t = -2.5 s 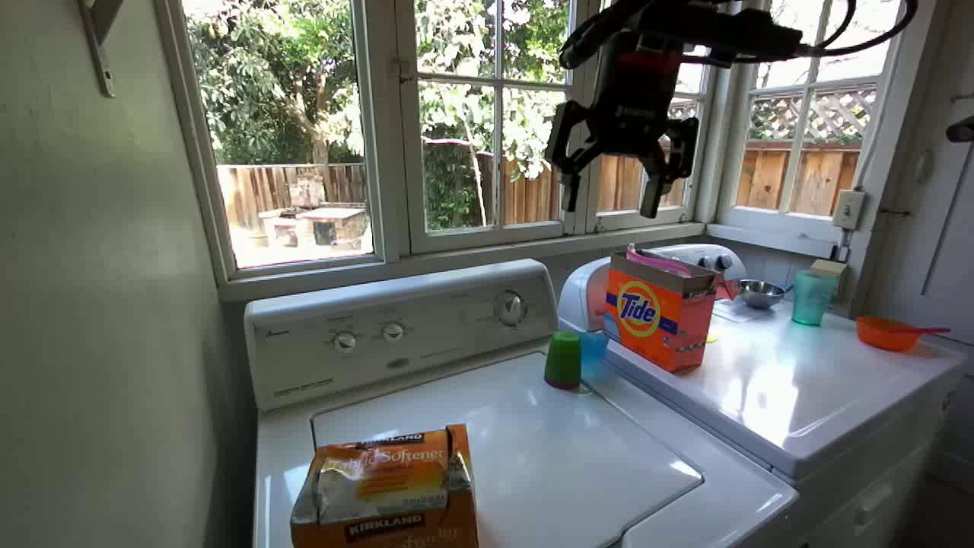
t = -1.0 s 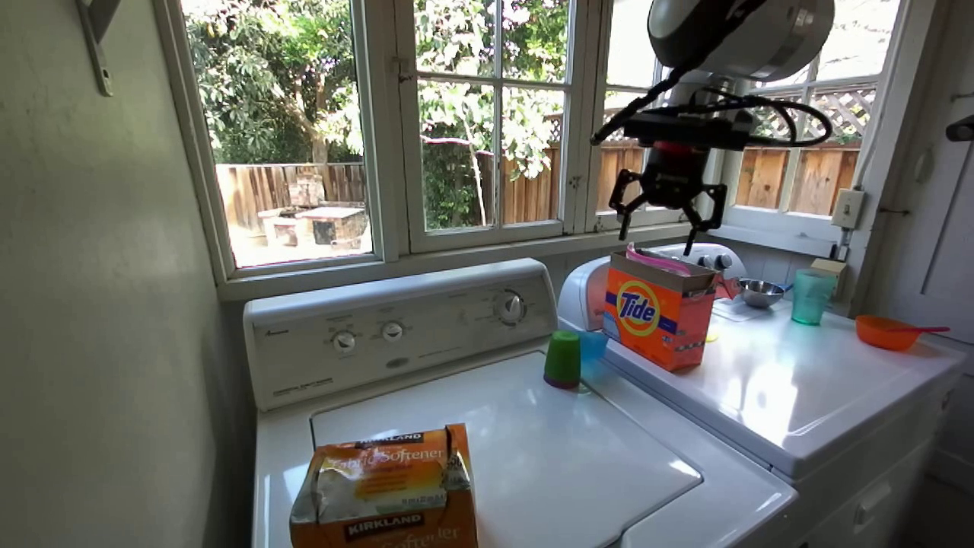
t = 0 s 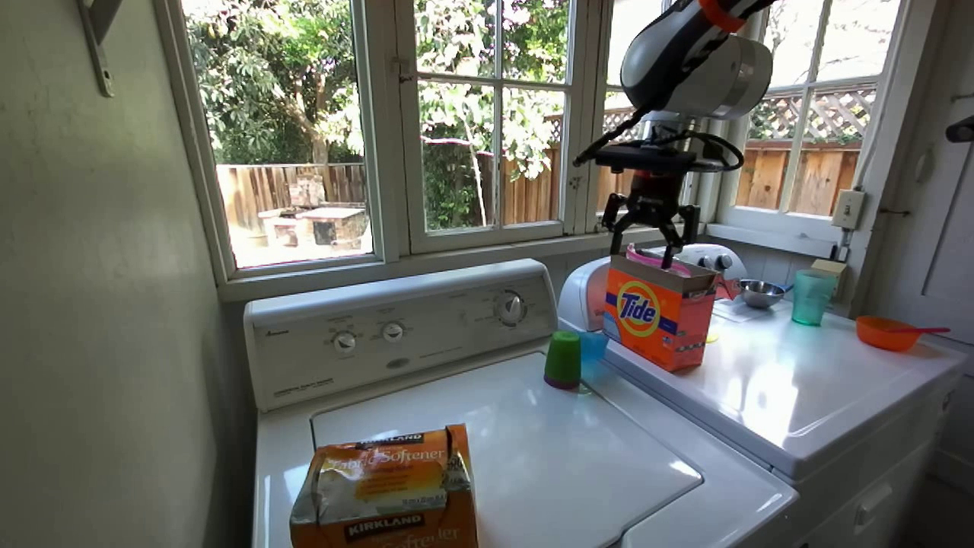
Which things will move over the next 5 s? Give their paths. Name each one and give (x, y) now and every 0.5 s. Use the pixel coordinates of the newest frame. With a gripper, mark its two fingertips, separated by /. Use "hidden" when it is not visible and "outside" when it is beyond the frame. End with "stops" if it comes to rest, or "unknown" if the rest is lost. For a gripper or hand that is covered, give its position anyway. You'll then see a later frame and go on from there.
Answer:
blue plastic bowl: (583, 349) (583, 349) (583, 349) (583, 349) (583, 349) (583, 349) (583, 349) (577, 352) (572, 353) (567, 330) (562, 306)
gripper: (665, 269)/(617, 257) (667, 280)/(624, 268) (643, 292)/(608, 283) (629, 316)/(597, 312) (627, 316)/(598, 309) (621, 332)/(594, 324) (615, 346)/(588, 338) (603, 353)/(586, 348) (593, 352)/(592, 351) (592, 342)/(591, 341) (588, 312)/(586, 312)

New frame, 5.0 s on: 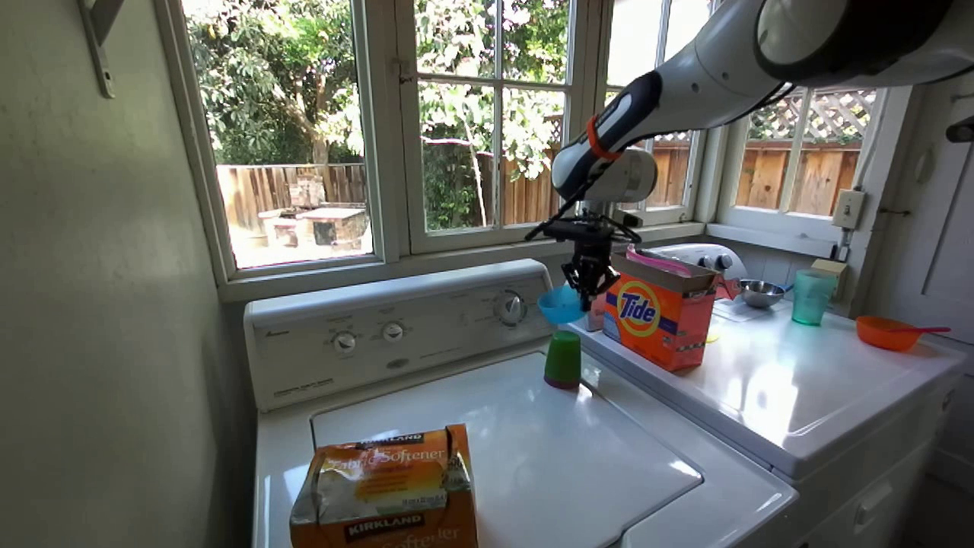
blue plastic bowl: (562, 306) (544, 290) (531, 317) (532, 349) (506, 356) (480, 365) (450, 379) (432, 391) (423, 388) (424, 391) (428, 396)
gripper: (588, 312)/(586, 312) (572, 293)/(570, 292) (565, 321)/(563, 321) (573, 339)/(571, 339) (551, 345)/(548, 346) (516, 362)/(514, 363) (485, 379)/(483, 379) (468, 389)/(466, 389) (458, 387)/(456, 388) (459, 388)/(457, 388) (464, 403)/(462, 404)

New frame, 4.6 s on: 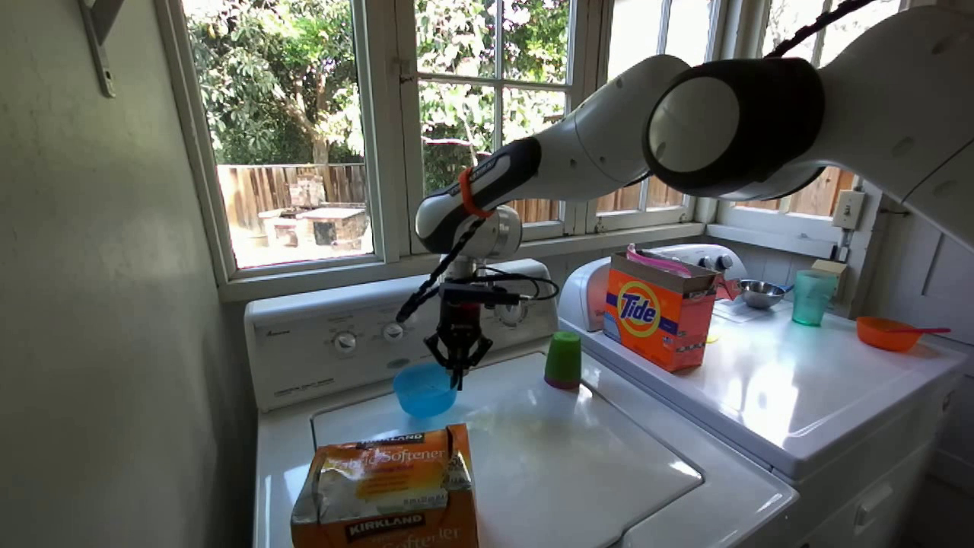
gripper: (460, 390)/(458, 390) (464, 404)/(461, 404) (479, 400)/(450, 400) (501, 386)/(455, 382) (508, 376)/(464, 364) (545, 369)/(501, 352) (553, 377)/(509, 360) (570, 357)/(539, 332) (607, 345)/(585, 318) (615, 366)/(592, 343) (620, 363)/(596, 343)

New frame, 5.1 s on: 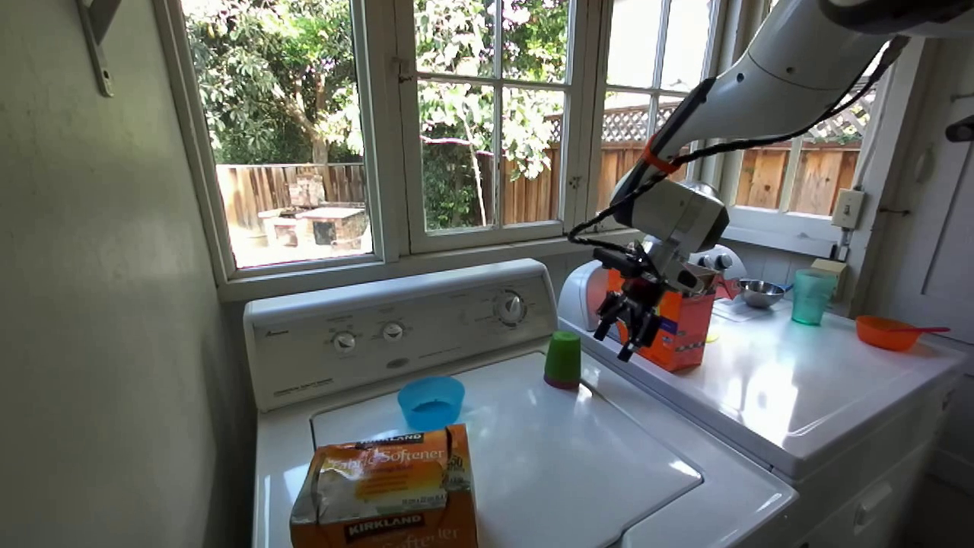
green cup with purple rim: (563, 361) (563, 361) (563, 361) (563, 361) (563, 361) (563, 361) (564, 360) (566, 359) (561, 351) (555, 336) (552, 319)
gripper: (623, 362)/(599, 342) (620, 361)/(596, 343) (596, 374)/(571, 357) (588, 380)/(563, 363) (582, 371)/(557, 354) (578, 360)/(550, 344) (575, 360)/(553, 347) (577, 358)/(557, 346) (570, 352)/(551, 339) (565, 340)/(541, 327) (559, 323)/(534, 310)

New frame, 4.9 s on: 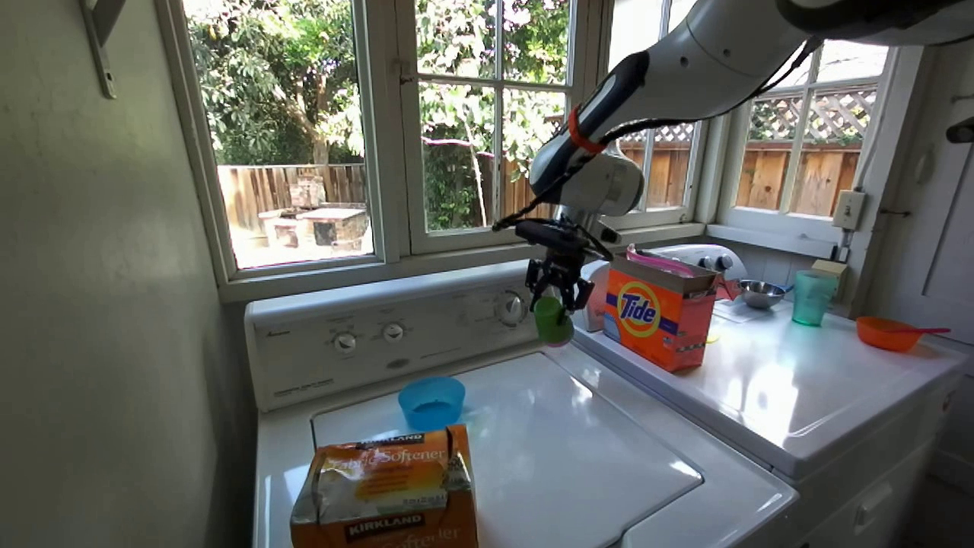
green cup with purple rim: (552, 321) (547, 305) (540, 300) (541, 303) (555, 314) (558, 326) (546, 332) (531, 336) (521, 340) (516, 349) (511, 356)
gripper: (561, 326)/(536, 313) (551, 310)/(528, 296) (538, 310)/(514, 295) (543, 310)/(520, 296) (561, 322)/(535, 312) (569, 339)/(542, 332) (554, 346)/(529, 338) (542, 348)/(517, 340) (529, 351)/(504, 343) (521, 363)/(496, 355) (524, 368)/(492, 358)

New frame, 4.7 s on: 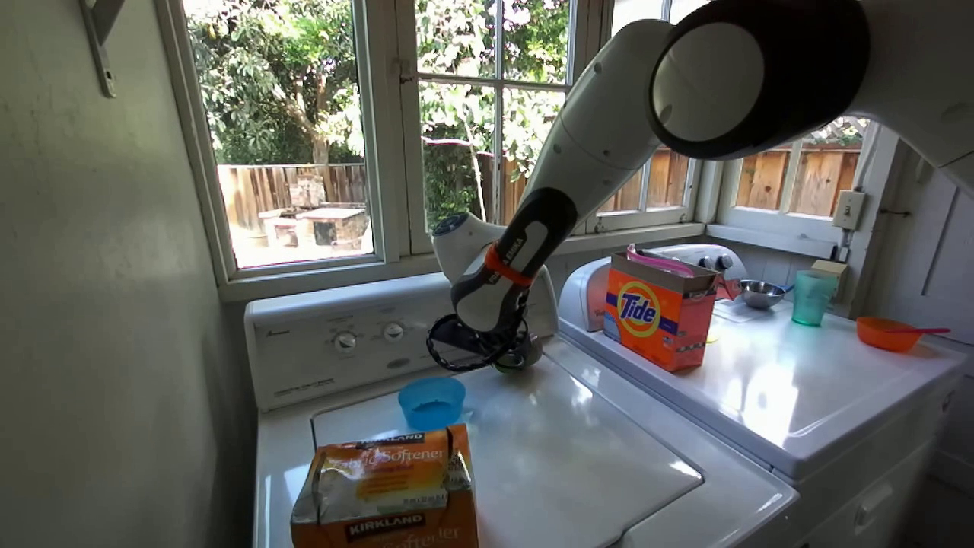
green cup with purple rim: (516, 352) (506, 359) (499, 356) stops
gripper: (522, 365)/(497, 357) (523, 368)/(490, 357) (522, 353)/(490, 337) (520, 353)/(488, 337) (517, 351)/(487, 333) (516, 351)/(491, 330) (527, 362)/(504, 340) (524, 365)/(501, 342) (533, 364)/(513, 340) (543, 360)/(527, 335) (529, 353)/(519, 324)

